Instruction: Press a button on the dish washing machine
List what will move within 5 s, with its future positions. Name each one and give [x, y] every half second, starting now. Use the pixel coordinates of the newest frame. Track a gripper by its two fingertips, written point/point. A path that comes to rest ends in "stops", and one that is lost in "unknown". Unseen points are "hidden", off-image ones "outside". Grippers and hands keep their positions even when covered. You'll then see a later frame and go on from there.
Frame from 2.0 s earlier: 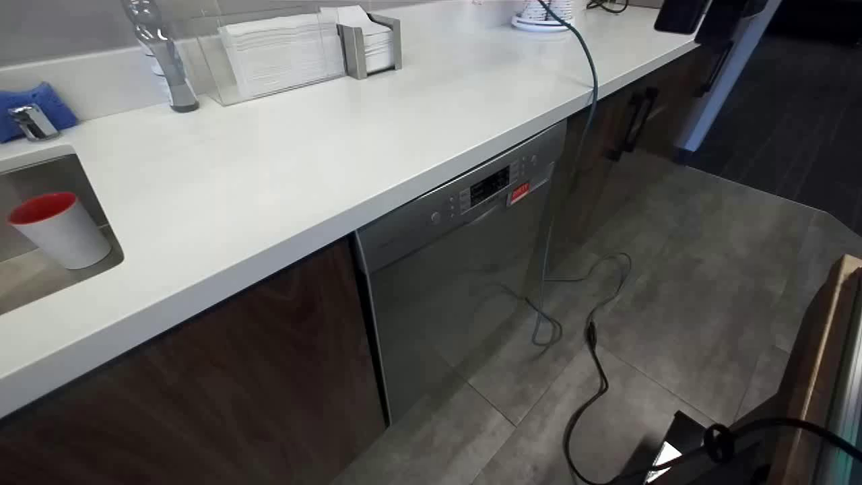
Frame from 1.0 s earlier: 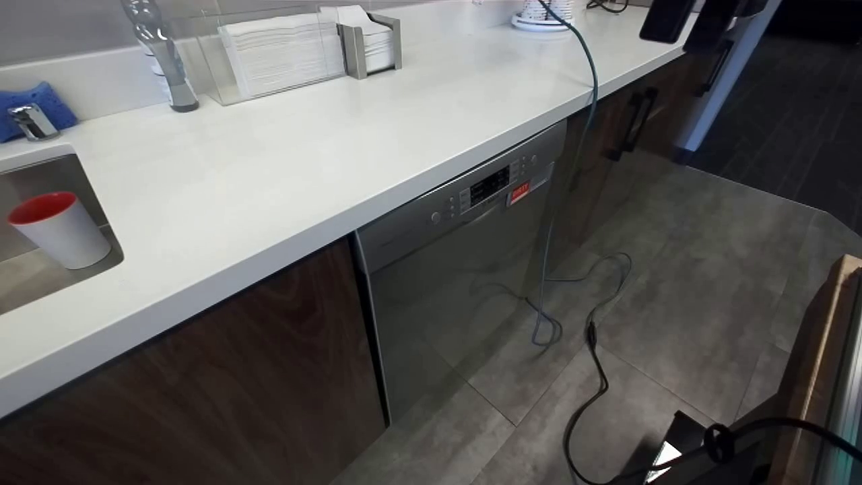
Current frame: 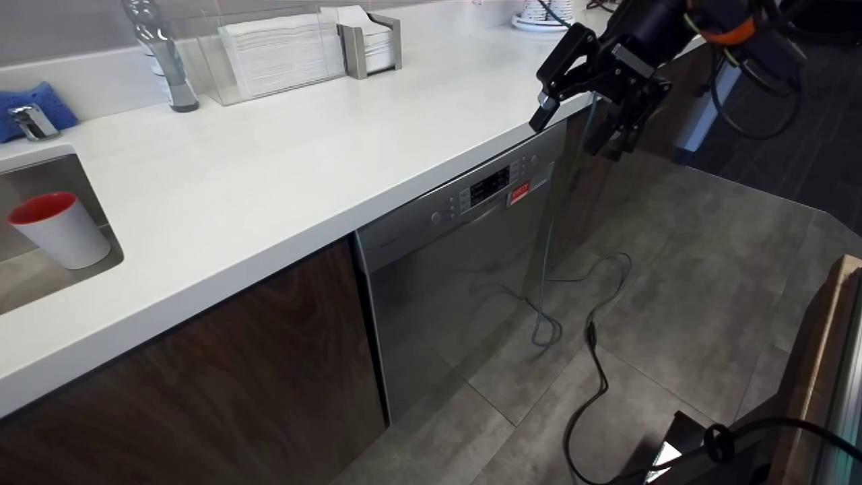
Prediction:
gripper: [586, 150]/[537, 129] [586, 170]/[539, 144] [586, 179]/[539, 155] [586, 180]/[539, 155] [571, 197]/[525, 175] [541, 210]/[498, 186] [515, 218]/[488, 202] [490, 208]/[485, 205] [478, 207]/[478, 207] [471, 206]/[471, 206] [472, 204]/[471, 204]

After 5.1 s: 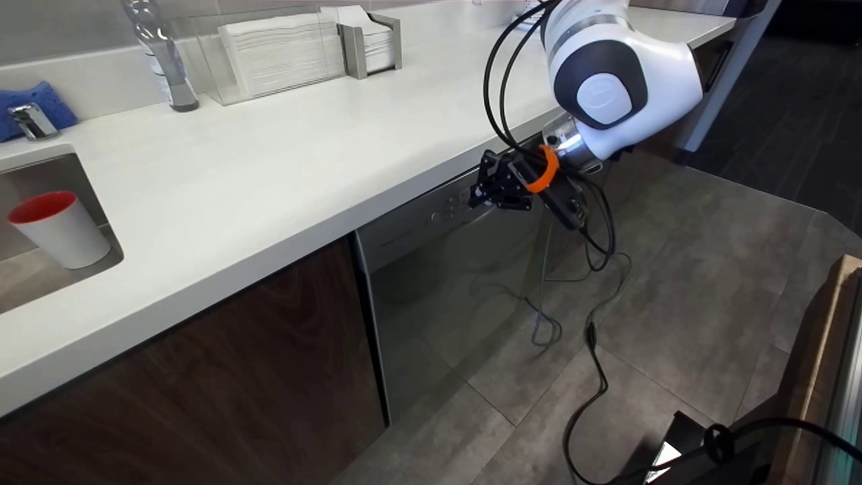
gripper: [472, 204]/[471, 204] [471, 204]/[471, 203] [470, 204]/[470, 203] [470, 203]/[470, 203] [470, 203]/[470, 203] [470, 203]/[470, 203] [470, 203]/[470, 203] [470, 204]/[470, 203] [483, 201]/[483, 200] [503, 220]/[491, 212] [534, 237]/[497, 228]

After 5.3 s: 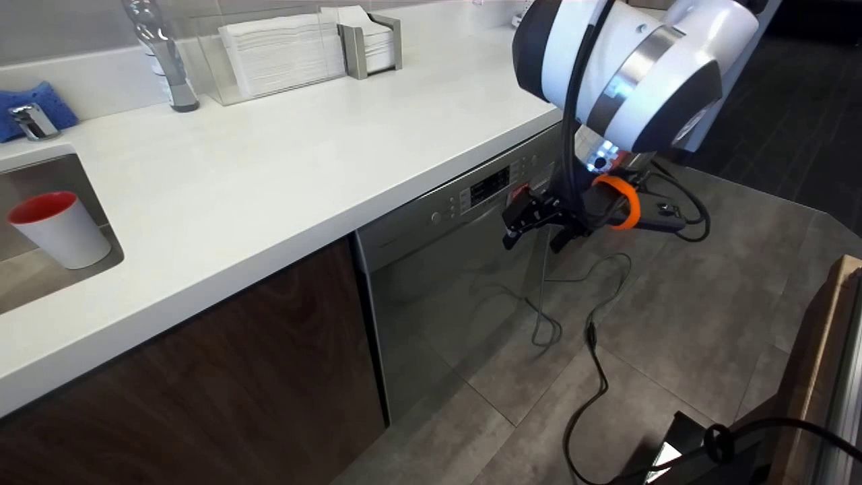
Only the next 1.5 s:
gripper: [550, 248]/[507, 244] [575, 258]/[534, 265] [583, 247]/[545, 261] [576, 221]/[539, 239]

